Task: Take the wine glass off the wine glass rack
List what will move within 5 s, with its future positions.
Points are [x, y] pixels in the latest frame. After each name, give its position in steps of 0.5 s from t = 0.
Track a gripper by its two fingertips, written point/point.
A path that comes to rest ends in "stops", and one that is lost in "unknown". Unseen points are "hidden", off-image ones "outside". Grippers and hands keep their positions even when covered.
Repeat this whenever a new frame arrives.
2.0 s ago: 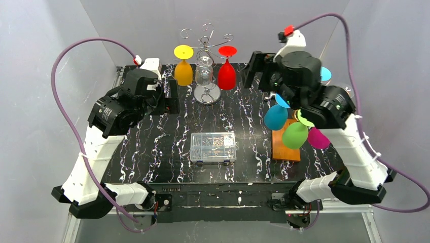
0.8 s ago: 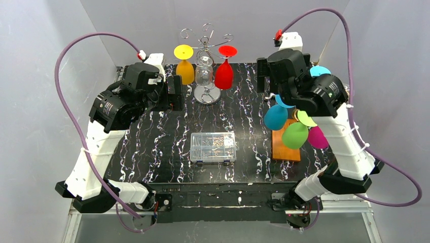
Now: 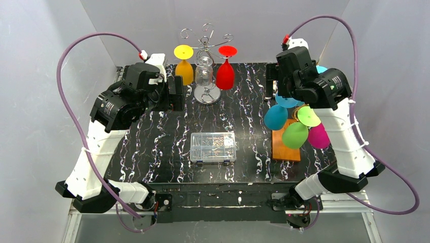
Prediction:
blue wine glass: [279, 112] [279, 112] [279, 112] [277, 111] [274, 106] [276, 105] [280, 105] [284, 105] [277, 111] [270, 118] [247, 115]
robot's left gripper: [160, 99]/[185, 100] [160, 99]/[185, 100] [159, 99]/[185, 100] [159, 100]/[184, 100] [158, 99]/[183, 100] [157, 99]/[183, 100] [158, 99]/[183, 100] [160, 100]/[185, 100] [166, 103]/[190, 104] [184, 121]/[204, 118] [204, 122]/[214, 115]
robot's right gripper: [272, 89]/[298, 87] [274, 97]/[299, 95] [276, 98]/[298, 97] [276, 95]/[298, 95] [271, 91]/[293, 90] [274, 86]/[296, 86] [279, 88]/[301, 88] [284, 92]/[307, 92] [280, 99]/[302, 99] [269, 103]/[289, 102] [245, 94]/[262, 95]

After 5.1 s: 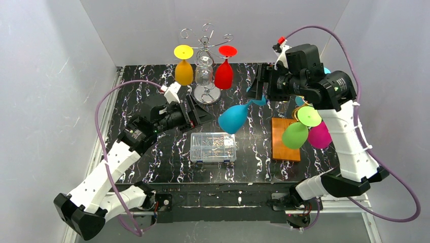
blue wine glass: [239, 113] [228, 108] [224, 99] [219, 94] [205, 93] [182, 96] [169, 99] [156, 102] [147, 104] stops
robot's left gripper: [202, 123]/[214, 116] [208, 113]/[211, 107] [206, 105]/[206, 101] [202, 91]/[202, 91] [196, 90]/[196, 90] [158, 103]/[159, 102] [149, 99]/[149, 99] [151, 99]/[152, 98] [151, 99]/[152, 98] [148, 94]/[153, 91] [144, 94]/[154, 90]
robot's right gripper: [247, 95]/[265, 96] [238, 87]/[254, 90] [235, 76]/[250, 80] [234, 73]/[244, 77] [239, 74]/[256, 77] [246, 78]/[266, 78] [252, 80]/[273, 79] [261, 81]/[283, 80] [261, 82]/[284, 81] [261, 83]/[284, 82] [265, 85]/[289, 84]

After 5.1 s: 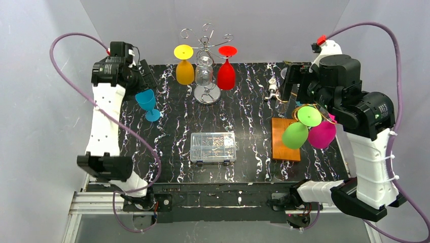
green wine glass: [300, 129] [300, 129] [297, 129] [299, 128] [300, 128] [301, 129] [299, 129] [296, 128] [293, 128] [292, 123] [298, 120]
robot's left gripper: [135, 97]/[154, 88] [162, 108]/[185, 105] [166, 109]/[189, 106] stops
robot's right gripper: [281, 88]/[307, 88] [298, 104]/[325, 106] [294, 110]/[322, 112] [296, 111]/[323, 113] [298, 110]/[325, 113] [298, 113]/[325, 117] [300, 112]/[323, 116] [296, 112]/[319, 114] [291, 112]/[313, 114] [291, 105]/[314, 108] [298, 103]/[321, 107]

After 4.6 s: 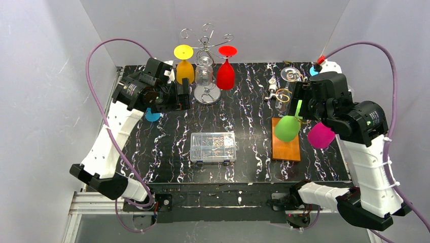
green wine glass: [292, 122] [298, 120] [304, 118] [298, 124] [293, 130] [274, 124] [246, 110] [229, 96] [221, 88] [216, 82] [203, 87]
robot's left gripper: [168, 110]/[192, 107] [169, 110]/[192, 107] [170, 110]/[193, 107] [172, 109]/[195, 107] [174, 110]/[197, 108] [180, 118]/[202, 114] [196, 126]/[213, 120] [206, 117]/[212, 108] [208, 105]/[209, 98] [204, 91]/[203, 87] [201, 83]/[201, 82]
robot's right gripper: [291, 106]/[313, 108] [297, 103]/[320, 106] [304, 105]/[328, 109] [306, 110]/[330, 114] [302, 116]/[326, 118] [294, 118]/[316, 119] [268, 106]/[287, 106] [247, 83]/[264, 86] [236, 69]/[251, 74] [236, 60]/[246, 68] [238, 59]/[248, 68]

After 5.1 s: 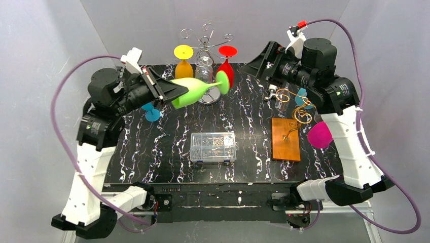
green wine glass: [198, 90] [138, 116] [125, 125] [128, 120] [128, 119] stops
robot's left gripper: [187, 88]/[187, 88] [141, 112]/[141, 111] [128, 116]/[129, 116] [131, 111]/[132, 111] [133, 110]/[133, 110] [131, 111]/[134, 109] [129, 111]/[135, 107] [124, 107]/[132, 102] [146, 112]/[163, 106] [166, 117]/[187, 114] [171, 117]/[192, 115]
robot's right gripper: [241, 68]/[257, 74] [245, 75]/[263, 78] [248, 77]/[266, 79] [251, 79]/[270, 81] [251, 80]/[270, 82] [252, 80]/[270, 82] [252, 81]/[271, 83] [263, 78]/[284, 79] [282, 79]/[308, 81] [277, 73]/[302, 73] [280, 74]/[305, 73]

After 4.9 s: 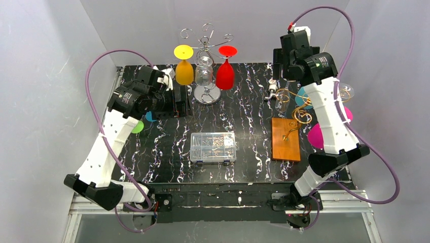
clear wine glass: [285, 92] [285, 92] [286, 92] [288, 91] [289, 89] [291, 88] [293, 88] [294, 87] [294, 89] [289, 93] [286, 95]
robot's left gripper: [171, 117]/[193, 115] [173, 117]/[194, 115] [174, 117]/[195, 115] [174, 117]/[195, 114] [175, 117]/[196, 115] [175, 117]/[196, 115] [177, 118]/[198, 116] [178, 119]/[199, 117] [180, 120]/[201, 118] [185, 120]/[205, 119] [198, 123]/[216, 120]
robot's right gripper: [282, 74]/[307, 74] [281, 74]/[305, 74] [281, 75]/[302, 75] [282, 74]/[301, 74] [281, 72]/[300, 72] [285, 71]/[304, 71] [287, 70]/[307, 71] [290, 70]/[310, 71] [292, 71]/[312, 73] [284, 76]/[303, 78] [273, 78]/[290, 80]

